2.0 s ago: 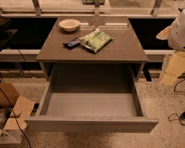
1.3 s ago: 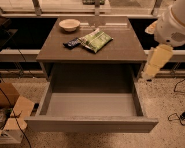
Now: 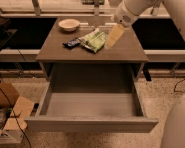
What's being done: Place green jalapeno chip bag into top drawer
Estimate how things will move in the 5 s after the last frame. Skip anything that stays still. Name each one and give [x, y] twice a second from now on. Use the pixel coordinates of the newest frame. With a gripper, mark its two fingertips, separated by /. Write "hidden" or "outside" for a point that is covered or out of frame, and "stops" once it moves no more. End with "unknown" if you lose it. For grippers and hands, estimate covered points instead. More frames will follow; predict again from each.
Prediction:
green jalapeno chip bag: [96, 40] [96, 40] [95, 40] [95, 40] [94, 40] [90, 40] [87, 41] stops
robot gripper with yellow fingers: [107, 48]/[111, 19] [103, 49]/[109, 22] [98, 51]/[105, 26] [92, 54]/[101, 30] [87, 54]/[97, 32] [85, 52]/[93, 34] [85, 49]/[89, 39] [86, 47]/[88, 41] stops

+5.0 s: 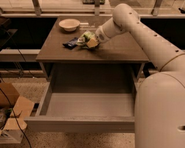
green jalapeno chip bag: [88, 40] [88, 40] [88, 40] [89, 40] [91, 40] [92, 40] [92, 40] [90, 41] [88, 43] [94, 49] [99, 54]
robot gripper with yellow fingers: [86, 46]/[88, 42] [86, 46]/[88, 42] [86, 46]/[88, 42] [84, 51]/[91, 35] [83, 53]/[92, 32] [83, 53]/[90, 31] [83, 53]/[89, 33] [84, 49]/[88, 37] [86, 45]/[86, 41] [93, 50]/[93, 46] [100, 55]/[100, 51]

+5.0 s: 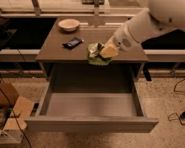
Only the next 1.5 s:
green jalapeno chip bag: [99, 54] [110, 72] [122, 90] [129, 102]
robot gripper with yellow fingers: [100, 55]/[100, 51] [110, 73]/[111, 69] [120, 90]/[121, 87] [127, 102]/[127, 99]

